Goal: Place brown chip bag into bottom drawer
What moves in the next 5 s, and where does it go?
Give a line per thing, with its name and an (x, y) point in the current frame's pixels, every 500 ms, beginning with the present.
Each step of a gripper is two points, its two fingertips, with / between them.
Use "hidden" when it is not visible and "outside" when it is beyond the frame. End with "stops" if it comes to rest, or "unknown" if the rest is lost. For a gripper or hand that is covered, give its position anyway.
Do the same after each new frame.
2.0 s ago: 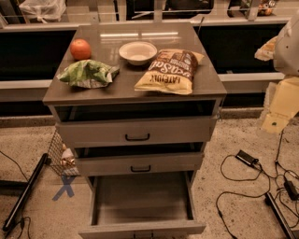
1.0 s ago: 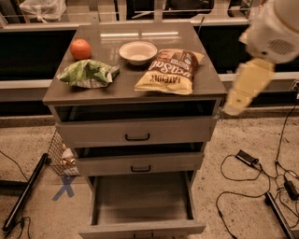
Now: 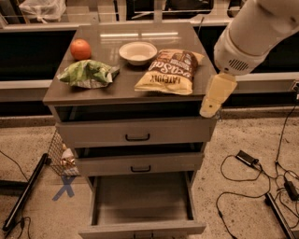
brown chip bag: (170, 72) (170, 72) (170, 72) (170, 72) (169, 71) (169, 73) (169, 76) (208, 90) (213, 97) (215, 106) (215, 122)
robot gripper with yellow fingers: (206, 115)/(218, 53) (185, 113)/(197, 58) (171, 109)/(182, 60) (165, 102)/(174, 62) (165, 91)/(171, 69) (167, 84)/(172, 70) (170, 77)/(172, 72) (213, 91)/(216, 84) (221, 100)/(225, 93) (223, 109)/(228, 103) (226, 124)/(230, 119)

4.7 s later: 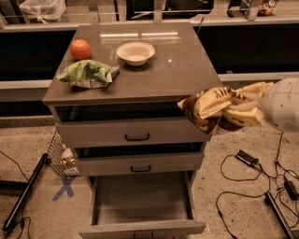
brown chip bag: (216, 109) (214, 128) (213, 147) (202, 159) (191, 170) (180, 180) (172, 185) (166, 188) (163, 188) (161, 189) (159, 188)
robot gripper with yellow fingers: (224, 112)/(229, 106) (227, 131)/(231, 125) (231, 149)/(233, 144) (219, 160)/(220, 154) (206, 170)/(207, 163) (194, 179)/(194, 172) (183, 184)/(182, 177) (174, 188)/(173, 180) (171, 189)/(169, 181) (167, 190)/(166, 182) (165, 190)/(164, 183)

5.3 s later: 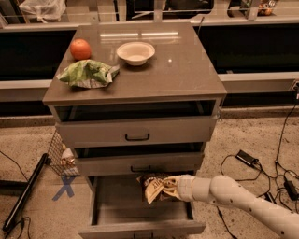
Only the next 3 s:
brown chip bag: (158, 188) (156, 187) (152, 187) (148, 187) (144, 188) (146, 200) (149, 212)
robot gripper with yellow fingers: (163, 189)/(162, 183) (159, 188)/(159, 181) (156, 188)/(155, 182) (152, 189)/(152, 183) (149, 190)/(149, 183) (150, 199)/(153, 174) (150, 208)/(156, 164)

